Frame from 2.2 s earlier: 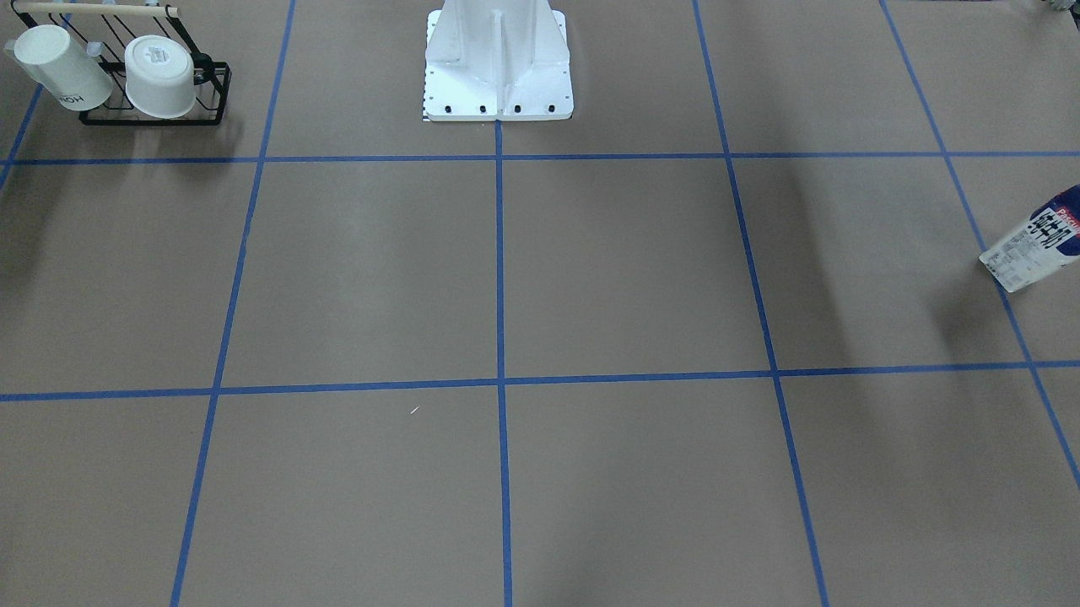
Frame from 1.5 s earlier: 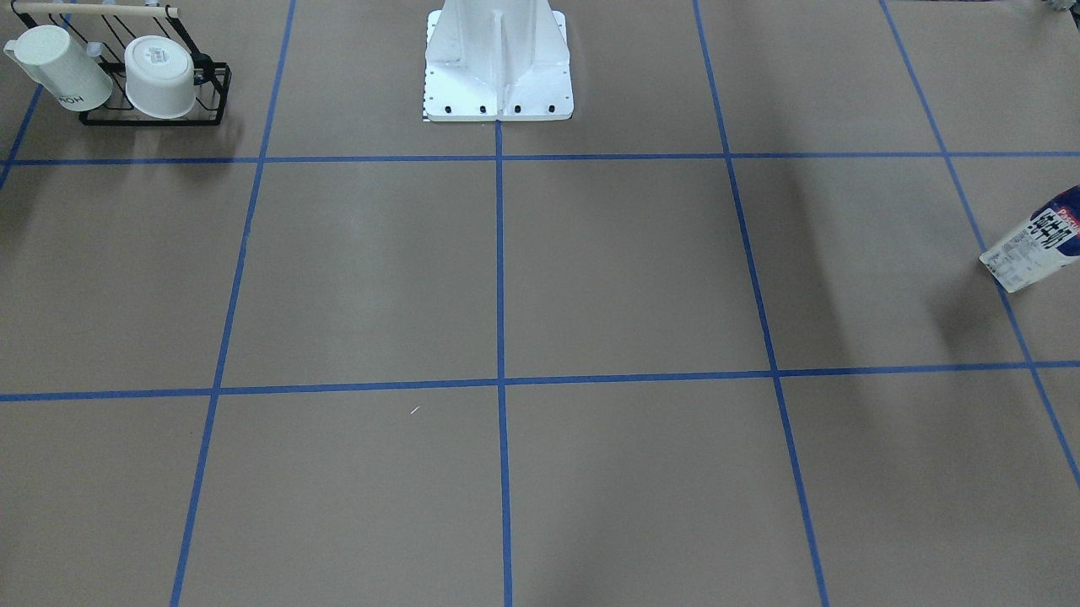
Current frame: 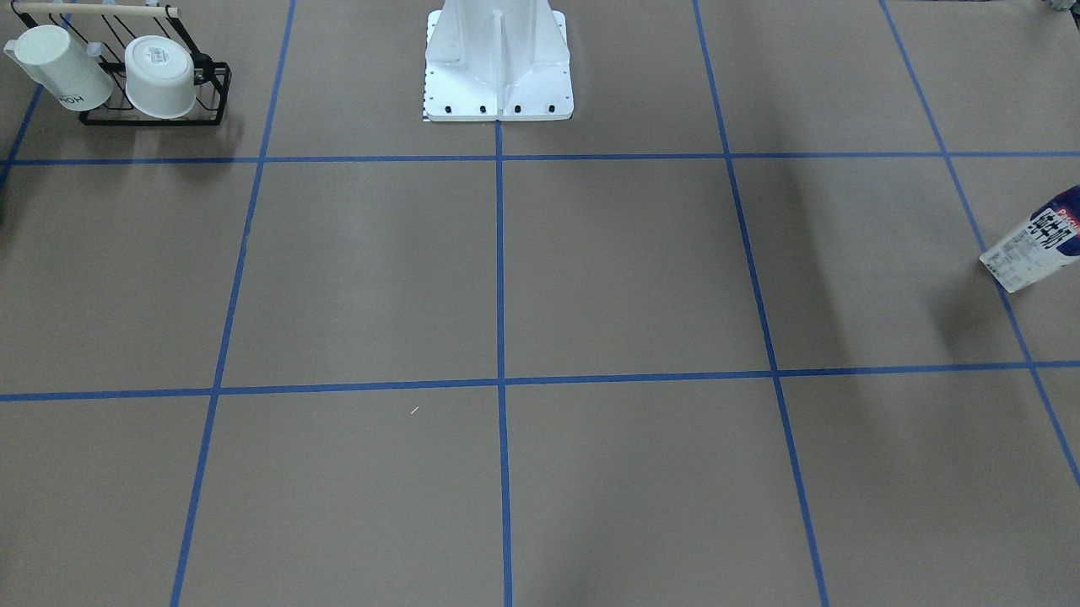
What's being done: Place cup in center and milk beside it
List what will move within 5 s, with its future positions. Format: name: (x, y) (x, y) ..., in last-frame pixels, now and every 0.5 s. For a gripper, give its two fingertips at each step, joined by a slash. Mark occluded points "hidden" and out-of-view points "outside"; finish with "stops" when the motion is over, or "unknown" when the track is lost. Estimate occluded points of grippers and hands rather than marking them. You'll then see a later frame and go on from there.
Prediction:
white mug: hidden hidden hidden (342, 357) (467, 361) (491, 355) (482, 361) stops
left gripper: outside outside outside (309, 353)/(320, 334) (452, 347)/(464, 332) (481, 340)/(493, 325) (476, 346)/(488, 331) (473, 352)/(491, 332) (430, 344)/(446, 323) (388, 335)/(399, 314) (339, 331)/(349, 309)

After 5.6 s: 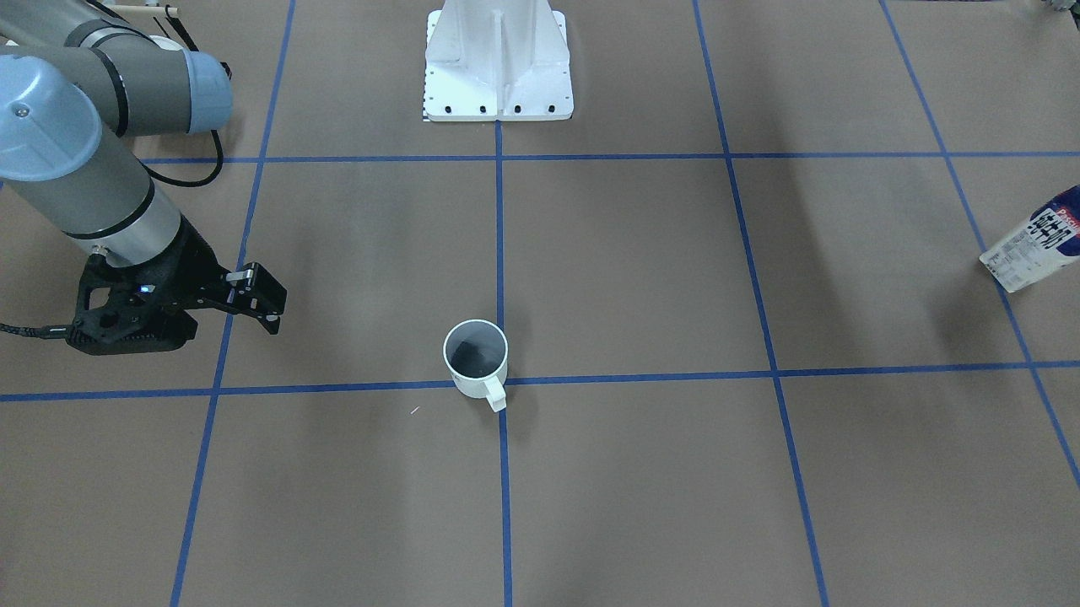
blue and white milk carton: (1038, 241) (1038, 241) (1038, 241) (1038, 241) (1038, 241) (1038, 241) (1040, 243) (1045, 246) (1041, 281) (1037, 317) (953, 332)
left gripper: (273, 332)/(282, 309) (279, 329)/(288, 307) (285, 327)/(295, 305) (289, 325)/(300, 303) (291, 325)/(301, 303) (293, 324)/(303, 302) (292, 324)/(302, 302) (289, 324)/(299, 302) (281, 326)/(290, 303) (273, 328)/(281, 304) (267, 328)/(275, 305)

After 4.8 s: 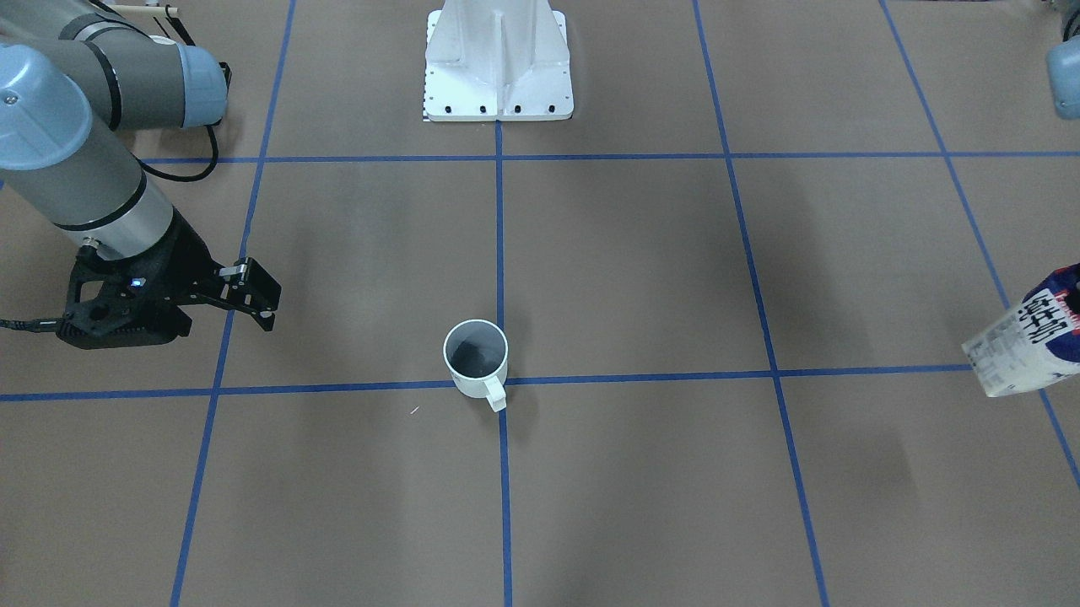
blue and white milk carton: (1034, 336) (859, 329) (684, 322) (585, 320) (569, 324) (553, 328) (543, 330) stops
right gripper: outside outside outside (579, 306)/(576, 280) (562, 310)/(560, 284) (545, 314)/(543, 288) (595, 309)/(595, 282) (750, 288)/(752, 263) (904, 267)/(909, 243) (1011, 253)/(1018, 229) outside

